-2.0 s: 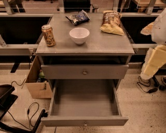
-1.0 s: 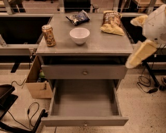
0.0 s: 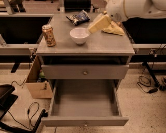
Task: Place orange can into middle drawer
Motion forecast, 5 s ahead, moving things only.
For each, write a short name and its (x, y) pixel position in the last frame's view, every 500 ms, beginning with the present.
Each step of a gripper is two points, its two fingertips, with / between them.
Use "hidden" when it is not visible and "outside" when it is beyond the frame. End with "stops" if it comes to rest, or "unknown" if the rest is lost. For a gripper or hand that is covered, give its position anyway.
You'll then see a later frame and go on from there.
robot gripper: (88, 32)/(100, 0) (84, 30)/(98, 0) (74, 26)/(88, 0) (57, 24)/(73, 0) (52, 25)/(68, 0) (50, 27)/(64, 3) (48, 33)/(59, 12) (47, 38)/(57, 19) (44, 39)/(53, 24) (42, 35)/(47, 25) (41, 34)/(45, 25)

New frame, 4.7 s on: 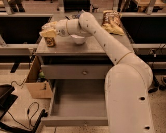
orange can: (49, 36) (48, 35) (47, 33) (50, 33) (54, 46) (58, 64) (62, 82) (63, 86) (65, 93) (66, 98) (67, 102)
robot gripper: (41, 34)/(46, 26) (41, 33)/(45, 25) (39, 31)/(44, 22) (42, 31)/(47, 21) (46, 44)/(51, 33) (51, 63)/(56, 53) (56, 83)/(60, 73) (57, 87)/(61, 77) (59, 94)/(62, 84) (61, 100)/(63, 90) (62, 103)/(64, 95)

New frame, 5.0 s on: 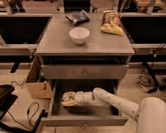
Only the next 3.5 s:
orange can: (67, 102) (67, 102) (67, 102) (67, 102) (67, 105) stops
robot gripper: (62, 103)/(64, 95) (63, 104)/(64, 95) (63, 104)/(65, 95) (62, 104)/(65, 94) (64, 112)/(69, 89) (63, 112)/(68, 88) (64, 113)/(67, 88) (65, 118)/(66, 90)

